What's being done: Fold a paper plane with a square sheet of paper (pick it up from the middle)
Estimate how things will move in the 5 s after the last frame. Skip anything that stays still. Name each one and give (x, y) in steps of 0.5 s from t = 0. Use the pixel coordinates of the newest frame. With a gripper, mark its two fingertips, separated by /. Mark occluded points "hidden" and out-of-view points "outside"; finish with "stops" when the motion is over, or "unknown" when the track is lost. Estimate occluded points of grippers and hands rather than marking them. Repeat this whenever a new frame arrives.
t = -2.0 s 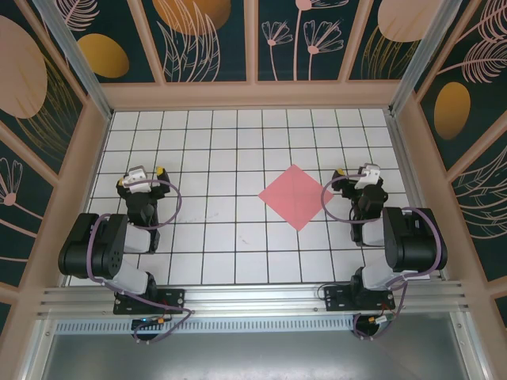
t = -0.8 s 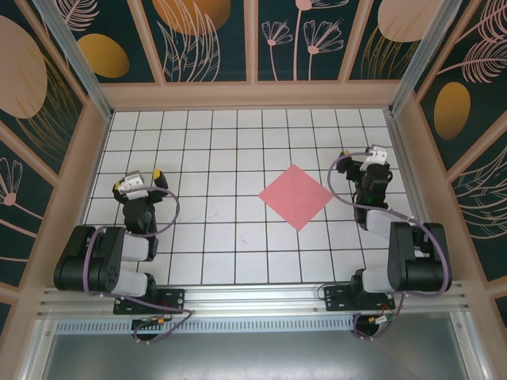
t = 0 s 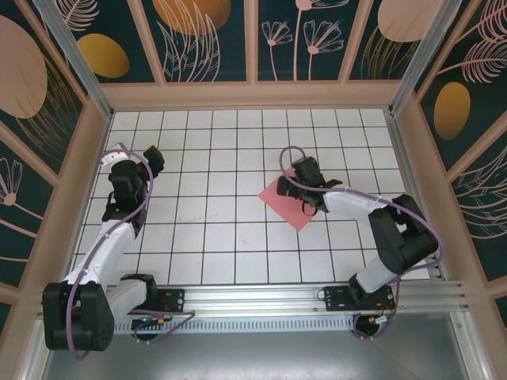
pink square paper sheet: (295, 196) (295, 196) (286, 194) (283, 193) (283, 193) (283, 193) (273, 190) (261, 187) (257, 190) (256, 194) (258, 196)
robot's left gripper: (125, 165)/(149, 150) (137, 169)/(161, 156) (139, 169)/(162, 156) (142, 169)/(165, 157) (144, 171)/(168, 159) (145, 172)/(169, 160) (146, 172)/(169, 160) (159, 173)/(178, 162) (197, 182)/(208, 174) (233, 191)/(239, 186) (249, 191)/(254, 189)
robot's right gripper: (284, 185)/(307, 188) (278, 207)/(301, 213) (254, 209)/(277, 211) (265, 181)/(291, 182) (272, 191)/(295, 187) (272, 193)/(295, 189) (276, 192)/(293, 189) (265, 187)/(269, 187) (251, 187)/(254, 188) (259, 192)/(263, 194) (261, 193)/(269, 197)

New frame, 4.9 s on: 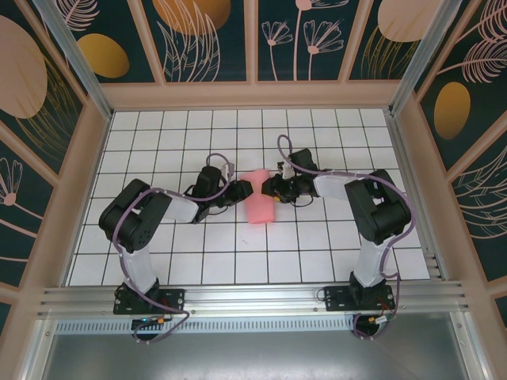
robot's left gripper: (249, 191)/(254, 188) (250, 190)/(255, 187) (253, 187)/(259, 184) (246, 184)/(254, 180) (253, 190)/(255, 189) (258, 187)/(258, 187) (265, 182)/(265, 182) (267, 184)/(267, 184) (260, 187)/(260, 187) (255, 191)/(255, 191) (250, 190)/(254, 189)
robot's right gripper: (261, 193)/(268, 196) (265, 193)/(276, 197) (269, 193)/(279, 196) (273, 194)/(282, 197) (272, 194)/(282, 197) (279, 187)/(288, 191) (281, 201)/(286, 204) (285, 195)/(294, 198) (277, 189)/(288, 193) (269, 192)/(280, 195) (270, 193)/(281, 195)

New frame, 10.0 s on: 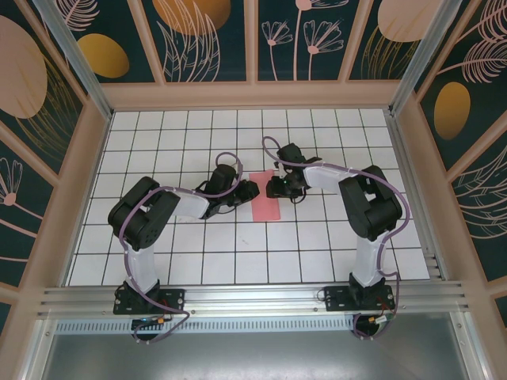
robot's right gripper: (271, 196)/(281, 196) (271, 197)/(281, 197) (271, 197)/(281, 197) (268, 193)/(281, 193) (265, 184)/(269, 184) (269, 193)/(273, 194) (270, 189)/(276, 190) (273, 192)/(282, 193) (276, 192)/(282, 193) (275, 192)/(282, 192) (278, 190)/(288, 191)

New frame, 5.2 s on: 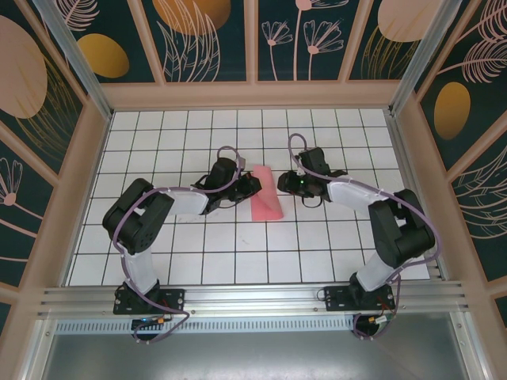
pink square paper sheet: (265, 193) (263, 186) (264, 183) (266, 183) (269, 183) stops
robot's left gripper: (261, 186)/(261, 186) (260, 177)/(260, 177) (260, 175)/(260, 175) (269, 179)/(269, 179) (274, 172)/(274, 172) (274, 175)/(274, 175) (271, 176)/(271, 176) (268, 175)/(268, 175) (265, 177)/(265, 177) stops
robot's right gripper: (281, 185)/(291, 187) (284, 188)/(292, 190) (286, 187)/(293, 189) (274, 189)/(281, 191) (287, 186)/(297, 189) (285, 184)/(297, 189) (281, 184)/(292, 187) stops

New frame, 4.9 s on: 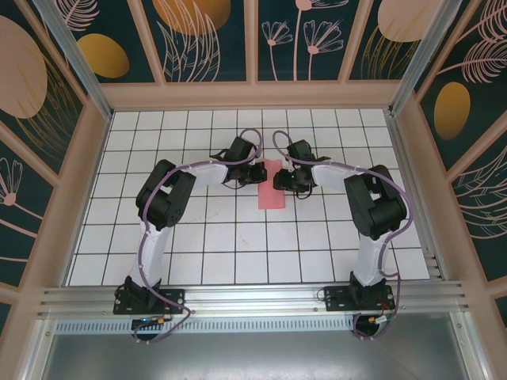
robot's left gripper: (265, 177)/(265, 177) (260, 175)/(266, 175) (252, 170)/(258, 168) (256, 170)/(262, 168) (258, 174)/(262, 172) (260, 176)/(264, 175) (261, 180)/(264, 179) stops
robot's right gripper: (278, 186)/(290, 188) (278, 187)/(290, 188) (278, 187)/(290, 188) (277, 187)/(290, 188) (277, 187)/(290, 188) (277, 187)/(290, 188) (277, 187)/(290, 188) (276, 185)/(289, 186) (274, 171)/(281, 172) (277, 181)/(280, 181) (278, 178)/(280, 179)

